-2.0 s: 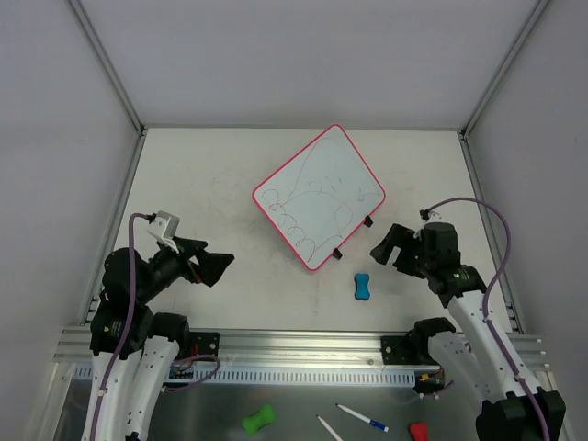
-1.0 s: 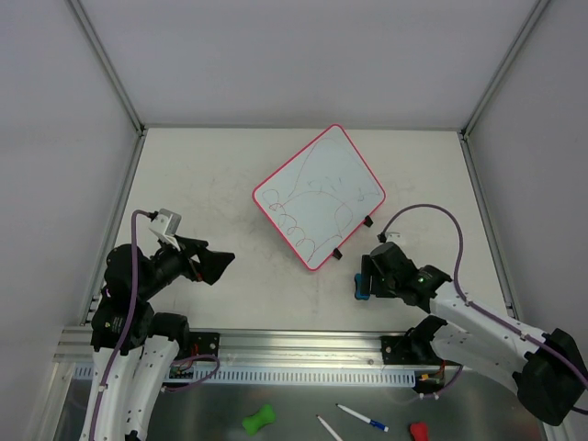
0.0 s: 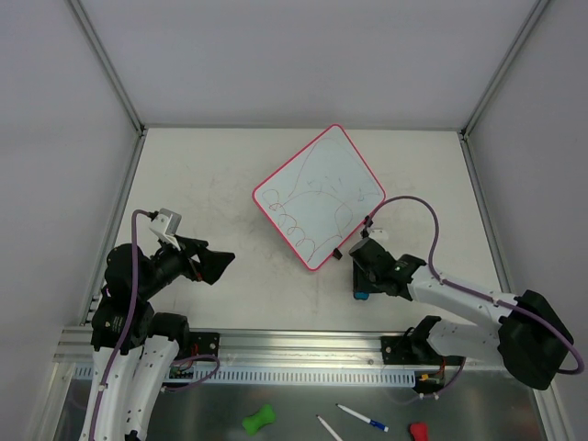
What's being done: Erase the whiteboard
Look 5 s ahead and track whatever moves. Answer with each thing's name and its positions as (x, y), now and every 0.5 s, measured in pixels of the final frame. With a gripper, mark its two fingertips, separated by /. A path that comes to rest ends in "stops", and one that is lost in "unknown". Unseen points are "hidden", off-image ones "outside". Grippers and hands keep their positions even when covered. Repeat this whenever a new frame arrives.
blue bone-shaped eraser: (362, 287) (355, 276) (325, 232) (284, 201) (273, 195) (267, 203) (267, 202) (268, 201) (276, 197) (296, 185) (309, 187)
robot's left gripper: (209, 242)/(233, 253) (209, 242)/(233, 253) (210, 242)/(234, 251) (230, 231)/(247, 229) (240, 204)/(247, 201) (243, 193)/(248, 190) (253, 187)/(259, 185) (257, 188)/(262, 185) (258, 189)/(263, 185) (258, 190)/(263, 186) (261, 193)/(267, 190)
robot's right gripper: (356, 284)/(368, 284) (356, 282)/(364, 282) (321, 226)/(328, 224) (283, 202)/(290, 198) (271, 197)/(277, 192) (266, 204)/(272, 200) (268, 202)/(274, 197) (267, 202)/(273, 197) (273, 197)/(280, 193) (295, 184)/(301, 181) (308, 188)/(314, 186)

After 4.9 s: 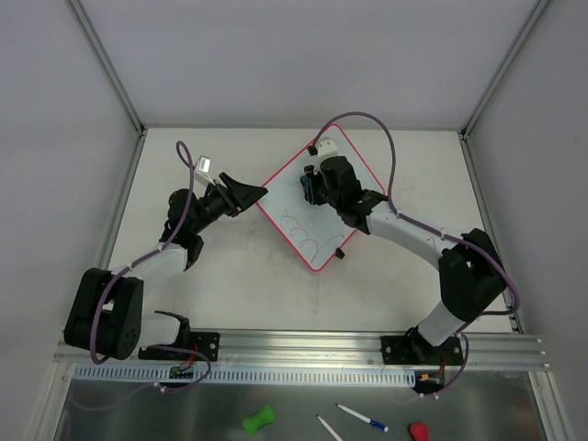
blue bone-shaped eraser: (308, 187) (314, 182) (312, 185) (314, 184) (308, 184) (303, 188) (300, 178) (325, 150) (341, 141) (335, 145) (321, 152)
robot's left gripper: (260, 193)/(266, 189) (261, 204)/(267, 201) (263, 203)/(268, 201) (271, 201)/(273, 201) (275, 198)/(275, 198) (276, 195)/(276, 195) (275, 196)/(275, 196) stops
robot's right gripper: (306, 187)/(313, 185) (313, 181)/(320, 178) (312, 184)/(318, 181) (313, 183)/(320, 181) (306, 184)/(313, 182) (301, 189)/(307, 186) (297, 181)/(303, 177) (320, 148)/(326, 146) (341, 139)/(347, 138) (334, 144)/(339, 142) (306, 163)/(311, 159)

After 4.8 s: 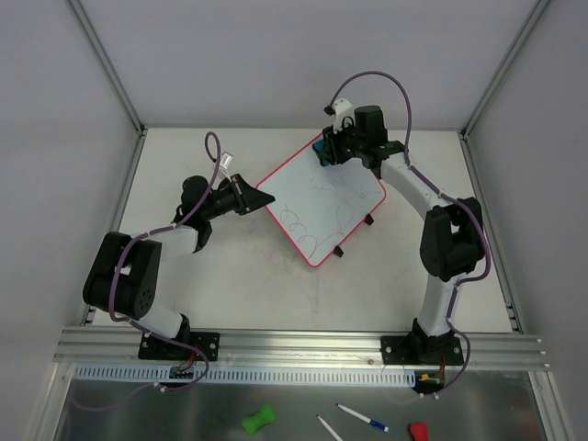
blue bone-shaped eraser: (322, 152) (318, 152) (330, 146) (358, 162) (381, 183) (389, 192) (388, 185) (378, 186) (372, 191) (372, 194) (371, 195)
robot's right gripper: (319, 154)/(324, 150) (303, 168)/(307, 163) (328, 143)/(334, 142) (352, 155)/(358, 156) (378, 181)/(384, 183) (387, 190)/(393, 193) (387, 181)/(393, 184) (374, 186)/(379, 188) (371, 186)/(376, 187) (373, 192)/(378, 195) (369, 193)/(375, 195)

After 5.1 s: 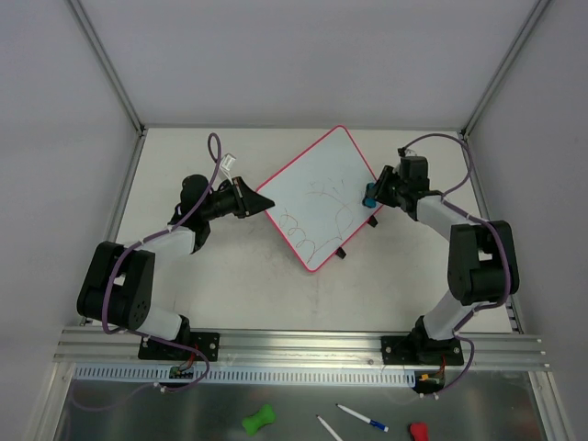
blue bone-shaped eraser: (370, 195) (324, 181) (306, 189) (304, 192) (343, 185) (340, 188) (299, 215) (279, 233) (301, 220) (307, 215) (296, 226)
robot's right gripper: (367, 192)/(373, 194) (321, 181)/(327, 180) (303, 189)/(308, 185) (299, 196)/(304, 192) (348, 182)/(353, 184) (344, 186)/(349, 186) (293, 210)/(298, 206) (276, 237)/(280, 231) (306, 211)/(312, 207) (309, 214)/(315, 211) (293, 229)/(298, 224)

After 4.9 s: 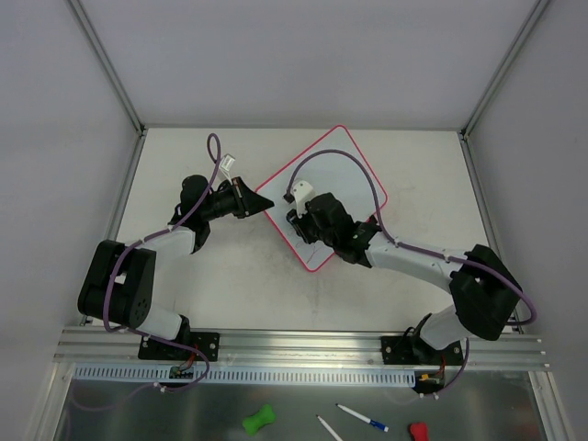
blue bone-shaped eraser: (297, 224) (291, 232) (301, 221) (323, 211) (352, 204) (365, 199) (372, 195) (362, 199) (338, 212) (307, 224) (298, 233)
robot's right gripper: (295, 226)/(300, 221) (288, 234)/(292, 229) (289, 228)/(294, 223) (327, 208)/(333, 206) (353, 202)/(359, 203) (361, 197)/(365, 200) (374, 190)/(378, 194) (366, 192)/(370, 194) (339, 215)/(344, 215) (299, 224)/(305, 222) (294, 239)/(299, 236)

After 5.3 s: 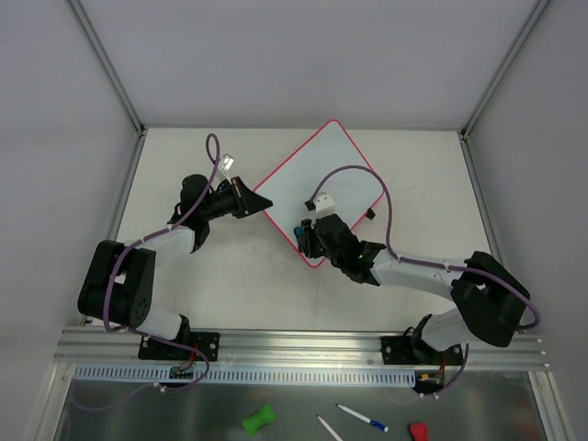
blue bone-shaped eraser: (301, 239) (329, 226) (342, 219) (353, 201) (349, 216) (339, 224) (327, 222) (335, 220) (341, 220) (331, 232) (322, 240)
robot's right gripper: (301, 239)/(307, 237) (326, 226)/(332, 226) (340, 216)/(345, 218) (353, 199)/(357, 202) (349, 213)/(354, 215) (338, 224)/(343, 225) (324, 221)/(329, 221) (335, 220)/(339, 220) (339, 218)/(343, 219) (327, 234)/(332, 233) (319, 241)/(324, 239)

